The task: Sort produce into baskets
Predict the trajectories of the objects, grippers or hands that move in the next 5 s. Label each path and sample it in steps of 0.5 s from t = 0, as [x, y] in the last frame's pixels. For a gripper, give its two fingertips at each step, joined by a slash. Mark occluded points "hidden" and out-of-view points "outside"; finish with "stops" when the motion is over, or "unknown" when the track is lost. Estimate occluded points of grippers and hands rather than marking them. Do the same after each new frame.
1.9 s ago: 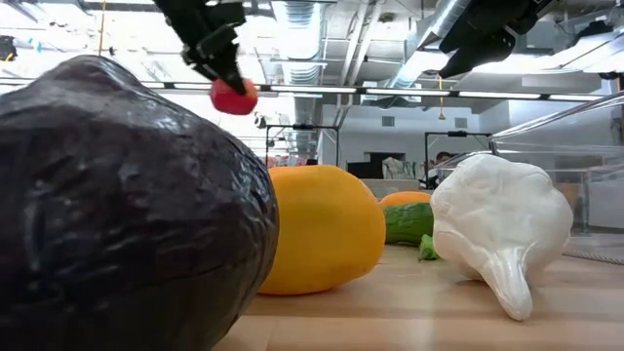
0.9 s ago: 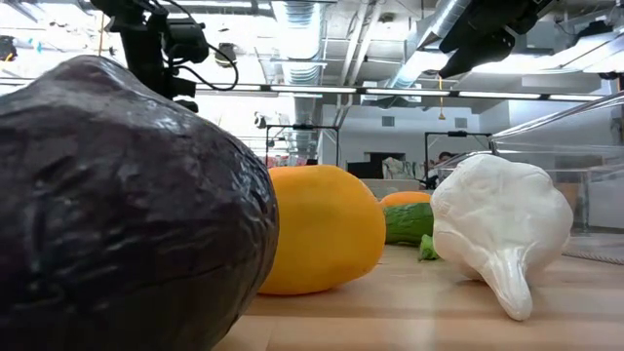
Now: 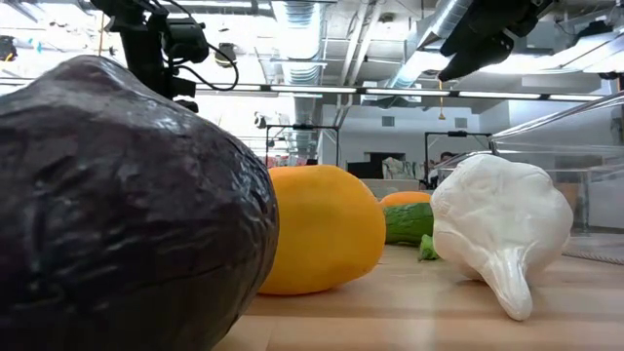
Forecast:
light green gourd: hidden hidden hidden hidden hidden hidden hidden hidden hidden [294, 120] [329, 124]
robot's right gripper: [439, 56]/[439, 80] [412, 62]/[413, 91] [344, 48]/[357, 74] [284, 98]/[297, 104] [274, 159]/[271, 148] [272, 202]/[261, 187] [284, 217]/[273, 207] [285, 217]/[278, 210] [281, 199]/[275, 193] [315, 121]/[312, 120] [361, 129]/[367, 131]

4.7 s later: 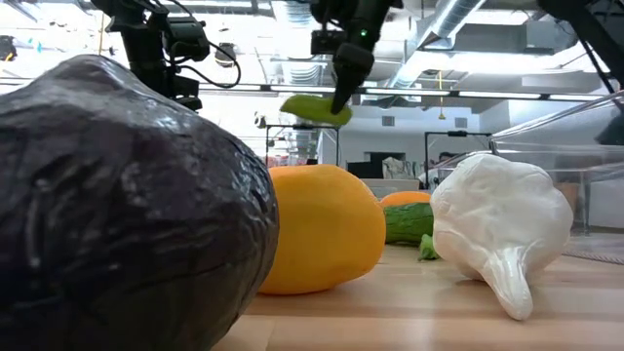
light green gourd: [316, 109] [335, 131] [355, 152] hidden hidden hidden hidden hidden hidden hidden hidden
robot's left gripper: [158, 145]/[182, 151] [157, 145]/[182, 151] [158, 145]/[182, 151] [179, 132]/[200, 135] [233, 108]/[238, 97] [284, 117]/[284, 101] [314, 179]/[320, 173] [309, 231]/[317, 236] [311, 238]/[316, 241] [312, 238]/[315, 241] [309, 237]/[310, 239]
robot's right gripper: [333, 113]/[334, 114] [366, 133]/[373, 135] [365, 133]/[374, 135] [364, 133]/[375, 135] [355, 69]/[364, 76] [370, 4]/[374, 22] [391, 19]/[394, 37] [388, 11]/[388, 37] [379, 30]/[378, 57] [374, 53]/[374, 76] [374, 53]/[374, 76]

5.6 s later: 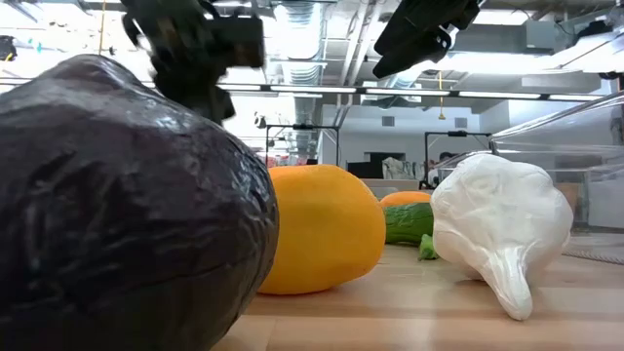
robot's left gripper: [221, 157]/[219, 153] [24, 74]/[17, 63] outside outside outside outside [0, 101]/outside [3, 102]/outside [14, 104]/outside [14, 104]/outside [20, 106]/outside
robot's right gripper: [375, 55]/[375, 77] [376, 55]/[375, 78] [375, 55]/[375, 77] [375, 55]/[375, 78] [375, 53]/[375, 78] [356, 16]/[359, 48] [352, 23]/[361, 51] [362, 118]/[373, 129] [377, 181]/[392, 186] [393, 219]/[407, 216] [395, 221]/[408, 219]

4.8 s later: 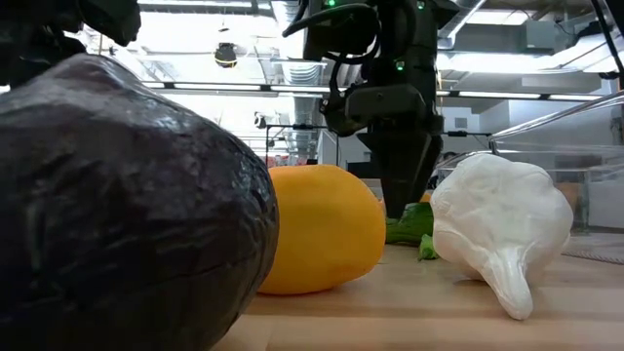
dark green cucumber: [421, 223] [421, 223] [416, 216] [387, 172] [361, 145] [363, 155] [372, 162] [359, 175] hidden hidden hidden
robot's left gripper: [20, 105]/outside [21, 106]/outside [21, 106]/outside [20, 106]/outside [28, 108]/[2, 86] [33, 109]/[9, 89] [37, 110]/[10, 89] [55, 109]/[32, 87] [111, 113]/[106, 101] [127, 155]/[103, 156] [116, 196]/[82, 204]
robot's right gripper: [395, 219]/[408, 217] [401, 227]/[409, 225] [395, 222]/[402, 221] [348, 161]/[354, 165] [326, 130]/[333, 131] [347, 146]/[354, 145] [354, 150]/[363, 150] [351, 150]/[364, 150] [356, 150]/[371, 150] [361, 128]/[372, 128] [373, 43]/[382, 49]

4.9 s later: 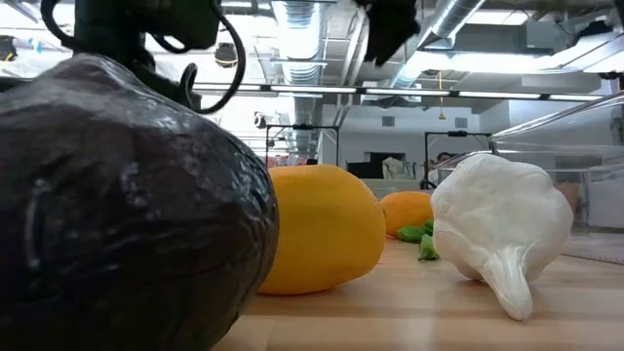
beige garlic bulb: hidden hidden hidden hidden hidden hidden hidden hidden [319, 125] [390, 66] [440, 85]
robot's left gripper: [118, 191]/[84, 198] [123, 204]/[90, 213] [124, 209]/[94, 214] [131, 210]/[105, 215] [128, 213]/[103, 218] [113, 220]/[94, 224] [111, 220]/[98, 223] [188, 181]/[179, 179] [342, 107]/[344, 101] [390, 46]/[396, 39] [429, 76]/[437, 69]
robot's right gripper: [369, 62]/[378, 67] [400, 3]/[407, 11] [433, 30]/[439, 41] [416, 26]/[420, 48] [420, 14]/[420, 42] [421, 13]/[421, 42] [420, 13]/[421, 42] outside/[423, 21] outside outside outside

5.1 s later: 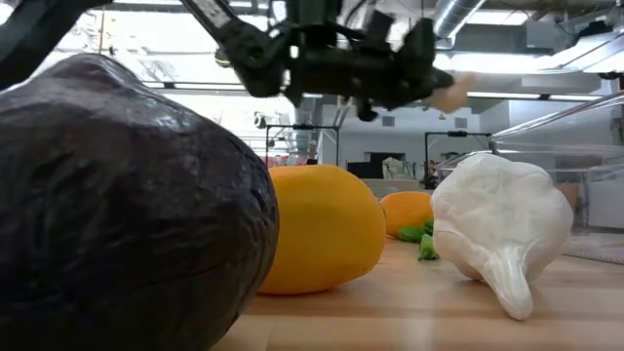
robot's left gripper: [441, 83]/[449, 77] [477, 117]/[494, 111] [464, 116]/[485, 107] [361, 62]/[372, 53] [247, 30]/[247, 4] [206, 50]/[198, 19] stops
robot's right gripper: outside outside outside outside outside outside outside [484, 12]/[405, 87] [529, 167]/[426, 183] [549, 232]/[441, 222] [519, 251]/[446, 238]

